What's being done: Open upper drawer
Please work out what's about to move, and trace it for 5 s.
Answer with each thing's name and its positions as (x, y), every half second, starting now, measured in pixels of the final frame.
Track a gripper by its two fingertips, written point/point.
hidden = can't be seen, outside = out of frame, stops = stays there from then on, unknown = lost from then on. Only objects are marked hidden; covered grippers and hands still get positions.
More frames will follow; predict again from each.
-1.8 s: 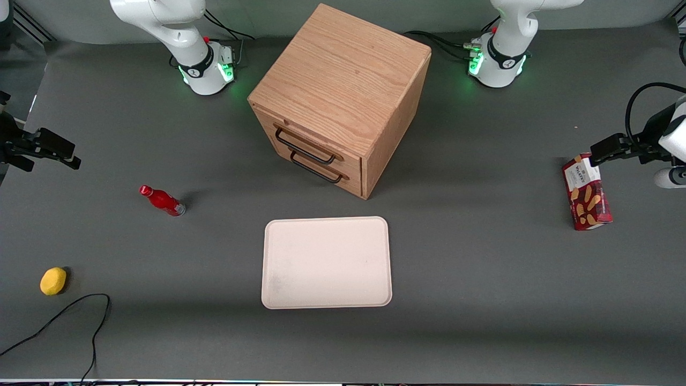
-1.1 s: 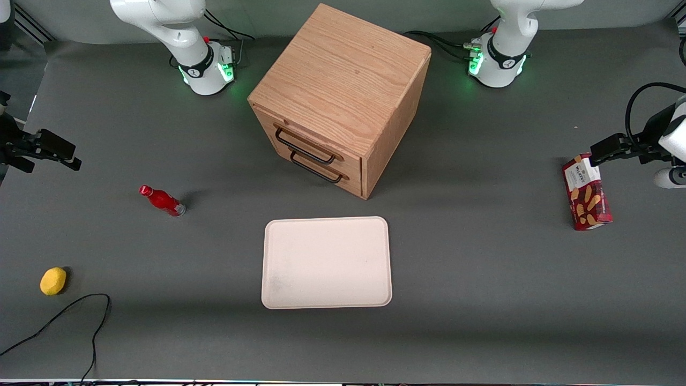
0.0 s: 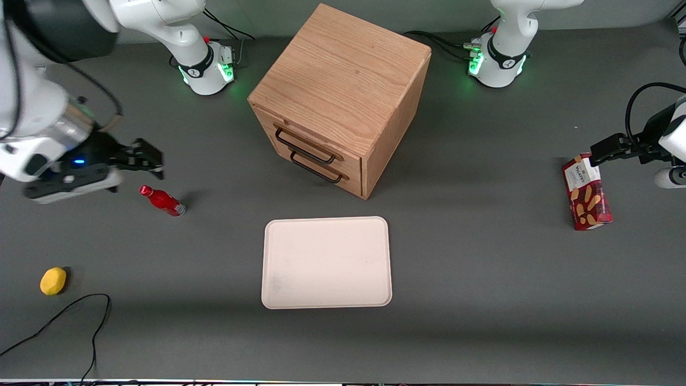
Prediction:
gripper: (117, 188)/(160, 177) (188, 186)/(228, 167) (244, 168)/(277, 143) (264, 168)/(291, 140) (272, 166)/(294, 133) (274, 165)/(293, 132) (279, 173)/(298, 141) (285, 177)/(303, 147) (287, 181)/(305, 151) (288, 182)/(305, 154) (288, 185)/(306, 157)

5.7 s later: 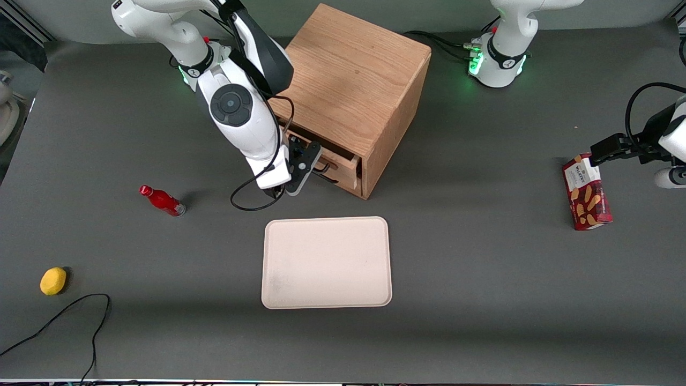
upper wooden drawer with black handle: (325, 115) (320, 123) (315, 131) (310, 140) (305, 147) (301, 155) (296, 162) (292, 169) (289, 175) (287, 178) (285, 181)
gripper: (284, 190)/(301, 162) (281, 198)/(299, 170) (274, 210)/(294, 182) (265, 219)/(284, 190) (256, 226)/(276, 196) (251, 234)/(271, 205) (243, 242)/(264, 213) (236, 249)/(256, 220) (228, 256)/(249, 226) (222, 264)/(244, 234) (220, 262)/(242, 231)

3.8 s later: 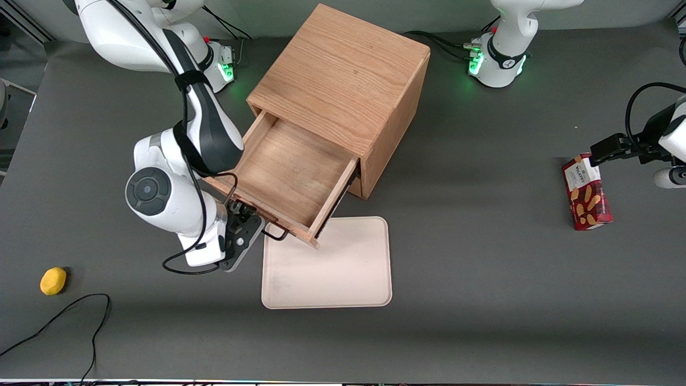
gripper: (231, 253)/(252, 223) (224, 261)/(246, 231) (222, 265)/(243, 234) (211, 256)/(234, 224) (188, 232)/(215, 198) (143, 204)/(181, 172) (89, 175)/(136, 158) (43, 166)/(89, 154) (42, 158)/(84, 156) (39, 164)/(78, 169) (42, 170)/(82, 169)

